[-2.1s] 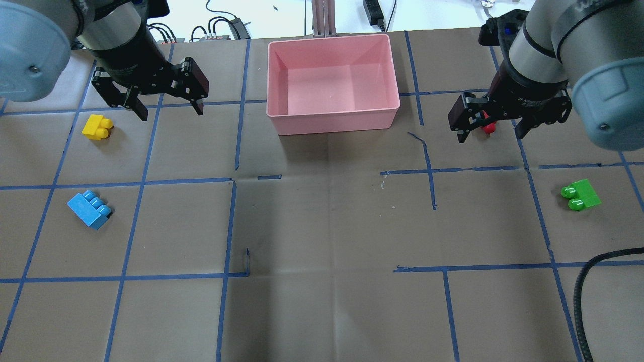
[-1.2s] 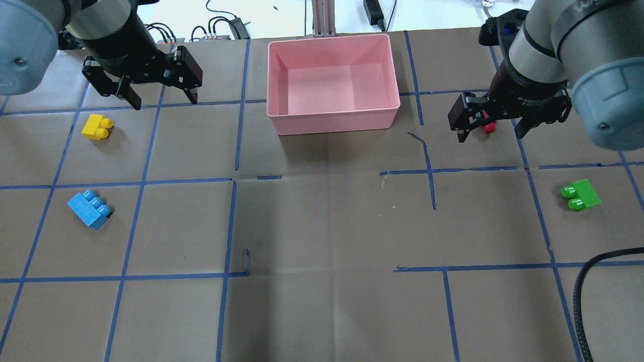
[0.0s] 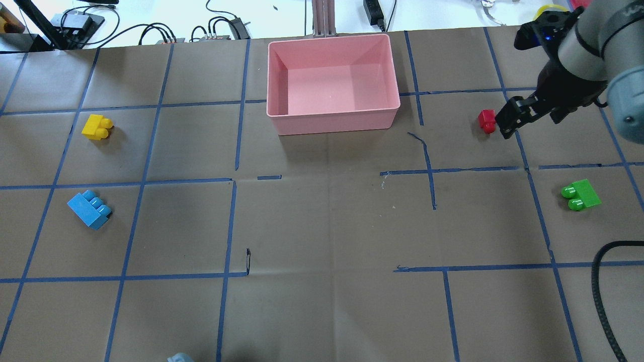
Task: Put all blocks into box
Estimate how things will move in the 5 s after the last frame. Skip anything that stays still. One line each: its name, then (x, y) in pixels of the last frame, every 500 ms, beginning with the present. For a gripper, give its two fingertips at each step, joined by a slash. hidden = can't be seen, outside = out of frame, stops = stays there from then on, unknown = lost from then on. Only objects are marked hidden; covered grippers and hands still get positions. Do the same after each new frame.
green block: (581, 195) (581, 195) (581, 195) (581, 195) (581, 195) (581, 195) (581, 195) (584, 194) (591, 193) (600, 189) (613, 170)
robot's left gripper: outside/(1, 120) outside outside/(3, 187) (0, 229)/(32, 194) (26, 220)/(52, 187) (55, 204)/(77, 173) (72, 203)/(93, 173) (69, 209)/(90, 179) (77, 218)/(99, 189) (75, 224)/(97, 194) (75, 225)/(96, 196)
robot's right gripper: (504, 134)/(550, 121) (575, 131)/(618, 114) (583, 148)/(617, 131) (570, 176)/(602, 162) (565, 191)/(597, 179) (567, 195)/(599, 184) (565, 196)/(597, 185) (564, 196)/(594, 186) (569, 194)/(585, 189) (580, 188)/(586, 186) (593, 175)/(599, 172)

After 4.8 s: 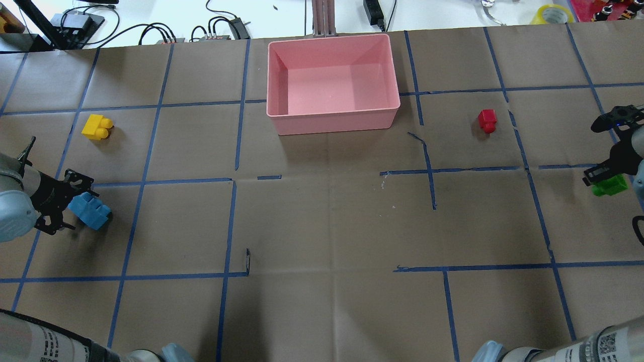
blue block: (90, 210) (90, 210) (90, 210) (90, 209) (92, 202) (92, 193) (90, 177) (101, 124) (172, 79) (217, 73) (262, 67)
green block: (608, 183) (621, 148) (587, 86) (454, 32) (382, 57) (329, 85) stops
robot's left gripper: (74, 225)/(96, 195) (76, 225)/(97, 195) (78, 223)/(98, 194) (91, 211)/(101, 196) (87, 197)/(91, 192) (90, 187)/(91, 185) (82, 172)/(83, 171) (96, 112)/(97, 111) (175, 67)/(176, 67) (243, 58)/(244, 58) (287, 62)/(288, 62)
robot's right gripper: (587, 182)/(593, 180) (598, 149)/(605, 147) (563, 83)/(570, 81) (438, 26)/(444, 26) (350, 14)/(357, 14) (330, 23)/(354, 22) (348, 29)/(382, 24) (436, 44)/(474, 35) (497, 83)/(538, 76) (493, 107)/(530, 103) (483, 116)/(518, 115)

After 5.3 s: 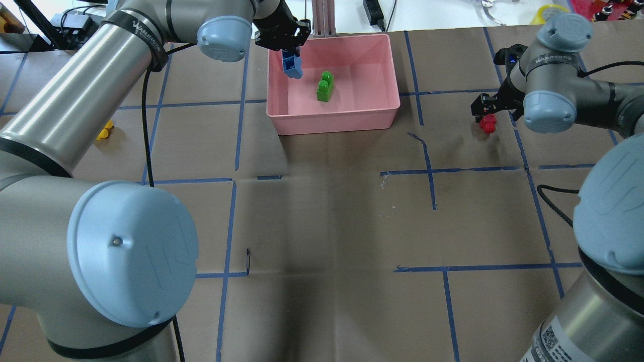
blue block: (292, 63) (291, 69) (291, 75) stops
red block: (487, 121) (486, 120) (486, 118) (473, 112) (426, 90) (380, 69) (337, 59) (319, 109) hidden hidden hidden
robot's left gripper: (293, 54)/(296, 53) (275, 37)/(300, 32) (202, 27)/(239, 21) (124, 47)/(160, 36) (66, 71)/(104, 61) (51, 101)/(84, 100) (83, 121)/(110, 122) (95, 125)/(120, 126) (93, 127)/(118, 128) (98, 133)/(116, 134) (87, 126)/(105, 127)
robot's right gripper: (479, 118)/(514, 117) (475, 122)/(508, 121) (471, 123)/(494, 123) (477, 116)/(490, 116) (472, 96)/(485, 96) (391, 54)/(404, 53) (328, 53)/(340, 52) (318, 58)/(347, 56) (343, 56)/(376, 55) (398, 68)/(439, 67) (418, 81)/(465, 78)

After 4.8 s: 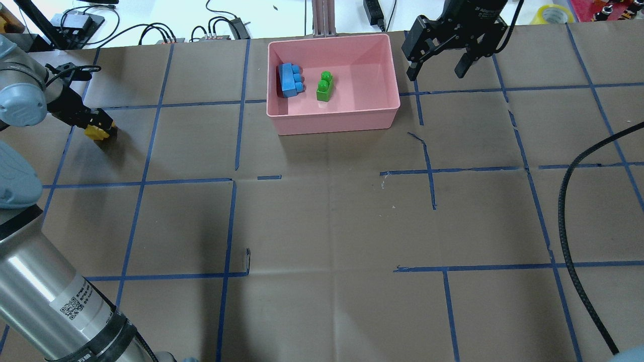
yellow block: (99, 129) (83, 107) (98, 67) (182, 47) (276, 50) (299, 66) (302, 103) stops
robot's left gripper: (93, 130)/(111, 132) (73, 110)/(93, 112) (86, 68)/(108, 71) (180, 50)/(203, 45) (271, 60)/(292, 49) (287, 65)/(309, 53) (272, 61)/(306, 48) (228, 86)/(269, 82) (175, 125)/(222, 124) (141, 132)/(191, 131) (141, 128)/(191, 126)
robot's right gripper: (413, 79)/(458, 77) (427, 95)/(478, 90) (452, 143)/(505, 134) (466, 145)/(523, 143) (438, 147)/(495, 148) (434, 151)/(489, 152) stops

